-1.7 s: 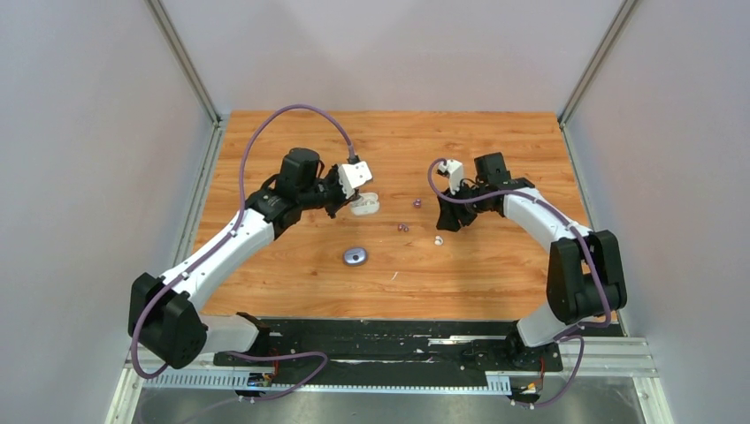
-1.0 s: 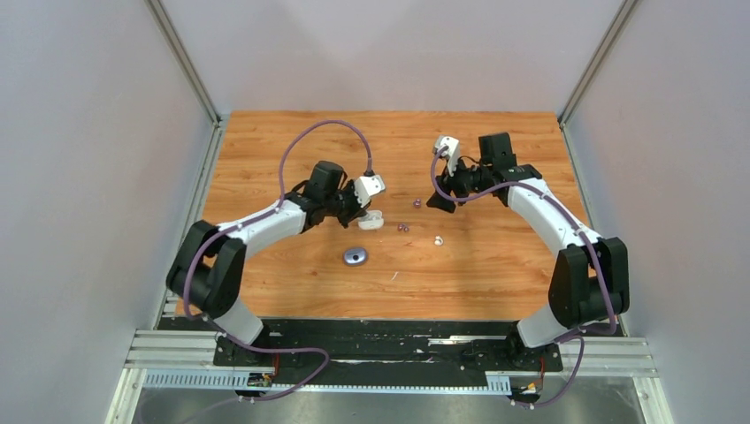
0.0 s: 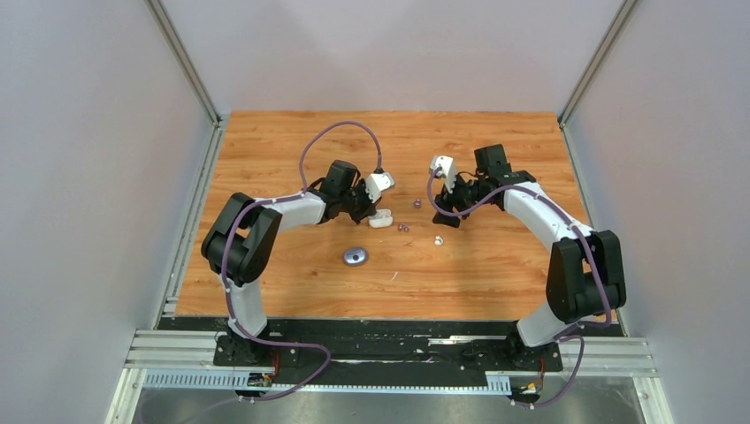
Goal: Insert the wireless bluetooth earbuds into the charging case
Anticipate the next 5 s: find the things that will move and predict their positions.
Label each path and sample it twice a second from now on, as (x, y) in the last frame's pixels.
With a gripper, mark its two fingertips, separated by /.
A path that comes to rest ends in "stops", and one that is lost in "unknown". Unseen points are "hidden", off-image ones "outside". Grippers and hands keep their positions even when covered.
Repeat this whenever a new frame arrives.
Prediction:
white earbud: (438, 240) (438, 240) (438, 240) (438, 240) (438, 241) (433, 240) (425, 237) stops
robot's left gripper: (376, 212)/(376, 212) (375, 208)/(378, 214) (371, 173)/(379, 183) (365, 165)/(374, 176) (363, 164)/(372, 175) (366, 163)/(372, 178) (381, 182)/(384, 195) (377, 196)/(388, 202) (387, 227)/(397, 225) (394, 233)/(403, 231) (399, 237)/(408, 235)
robot's right gripper: (433, 221)/(439, 204) (439, 235)/(441, 219) (440, 236)/(440, 224) (439, 239)/(438, 231) (438, 241)/(438, 237) (426, 219)/(427, 218) (428, 226)/(430, 223) (430, 227)/(430, 219) (429, 232)/(427, 224) (428, 240)/(426, 231) (423, 240)/(423, 237)

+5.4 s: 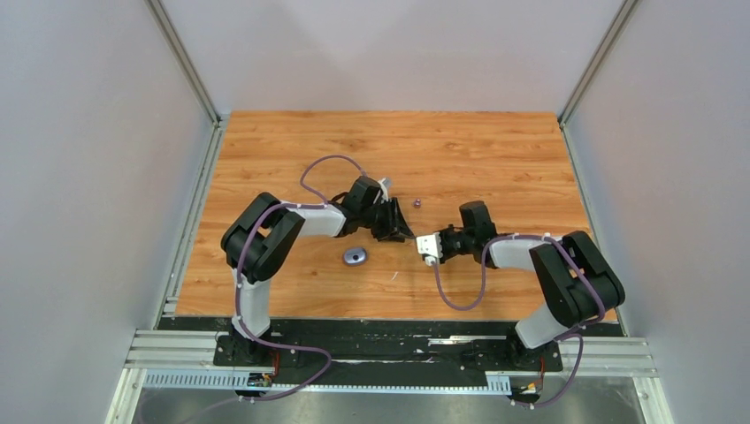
white earbud: hidden (422, 247) (420, 247) (420, 247) (420, 247) (415, 240) (401, 226) (354, 208) (327, 205) stops
robot's left gripper: (405, 238)/(414, 236) (414, 238)/(420, 236) (418, 243)/(421, 242) (421, 243)/(422, 243) (422, 243)/(422, 243) (423, 241)/(423, 241) (408, 228)/(408, 228) (349, 196)/(349, 196) (327, 201)/(327, 201) stops
robot's right gripper: (422, 244)/(421, 241) (424, 250)/(424, 246) (423, 246)/(423, 243) (422, 247)/(422, 243) (422, 247)/(422, 244) (423, 247)/(423, 243) (428, 208)/(430, 191) (394, 186)/(396, 178) (385, 214)/(385, 205) (394, 222)/(392, 207) (382, 208)/(384, 203)

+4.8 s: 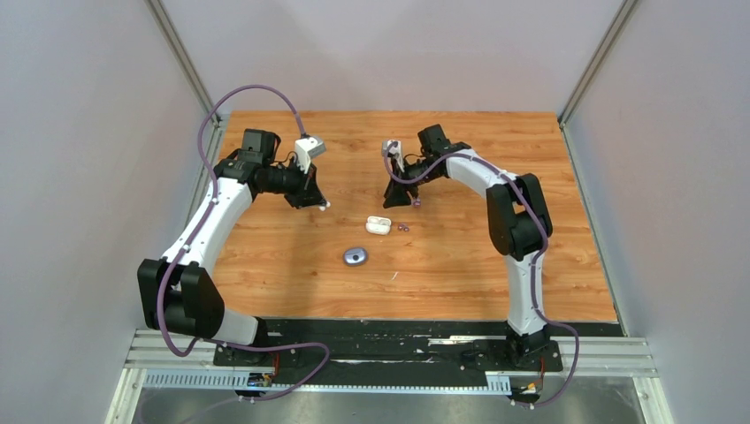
white charging case: (379, 225) (379, 225) (379, 226) (379, 226) (382, 223) (380, 193) (378, 187) (373, 182) stops
white earbud: (325, 206) (324, 208) (324, 210) (325, 211) (326, 209) (343, 185) (361, 179) hidden hidden hidden hidden
robot's left gripper: (325, 201)/(325, 201) (325, 203)/(325, 203) (324, 205)/(324, 205) (324, 207)/(324, 207) (325, 206)/(325, 206) (338, 181)/(338, 181) (363, 178)/(363, 178) stops
robot's right gripper: (385, 206)/(385, 197) (383, 214)/(385, 211) (379, 221)/(381, 218) (380, 222)/(382, 220) (382, 222)/(382, 221) (382, 177)/(382, 175) (378, 184)/(378, 182) (372, 172)/(372, 169) stops

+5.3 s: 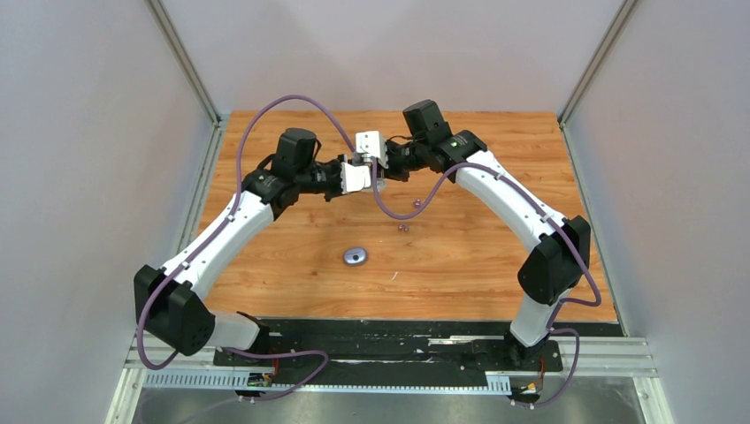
white charging case: (371, 184) (371, 181) (367, 180) (363, 179) (360, 178) stops
robot's left gripper: (364, 180)/(365, 185) (366, 176)/(367, 188) (355, 162)/(360, 188) (352, 184)/(352, 209) (355, 178)/(355, 204) (357, 176)/(356, 201) (352, 175)/(352, 200) (347, 177)/(346, 199) (337, 159)/(344, 184) (344, 171)/(346, 180) (347, 171)/(350, 184)
robot's right gripper: (370, 176)/(370, 173) (370, 175)/(370, 172) (365, 173)/(365, 170) (363, 173)/(363, 170) (361, 171)/(361, 168) (359, 171)/(359, 168) stops

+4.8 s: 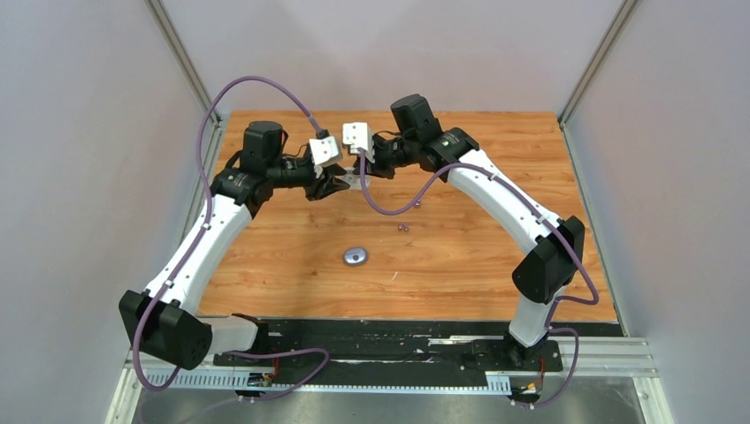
robot's left gripper: (346, 174)/(350, 185) (349, 174)/(352, 183) (351, 175)/(351, 175) (351, 170)/(352, 175) (351, 166)/(355, 178) (352, 174)/(352, 174) (350, 169)/(350, 169) (350, 171)/(351, 174) (346, 164)/(352, 179) (339, 167)/(342, 179) (346, 168)/(350, 183)

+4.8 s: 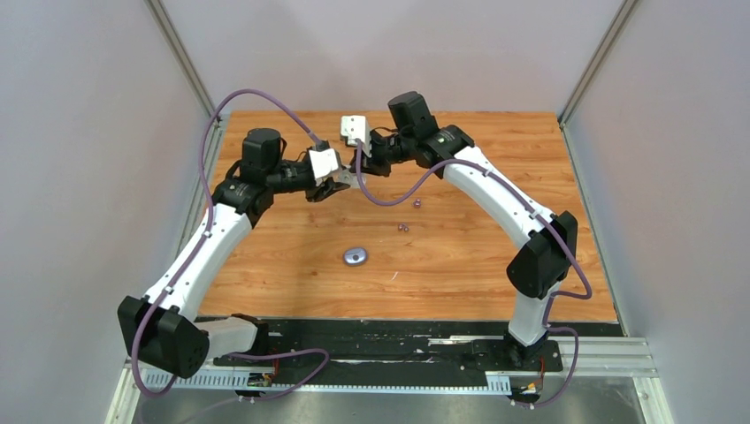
robot's left gripper: (346, 169)/(350, 185) (346, 174)/(348, 183) (344, 177)/(345, 179) (346, 172)/(346, 172) (345, 173)/(345, 173) (344, 177)/(344, 177) (338, 178)/(338, 178) (343, 175)/(343, 175) (347, 174)/(348, 178) (349, 174)/(349, 174) (340, 163)/(340, 163)

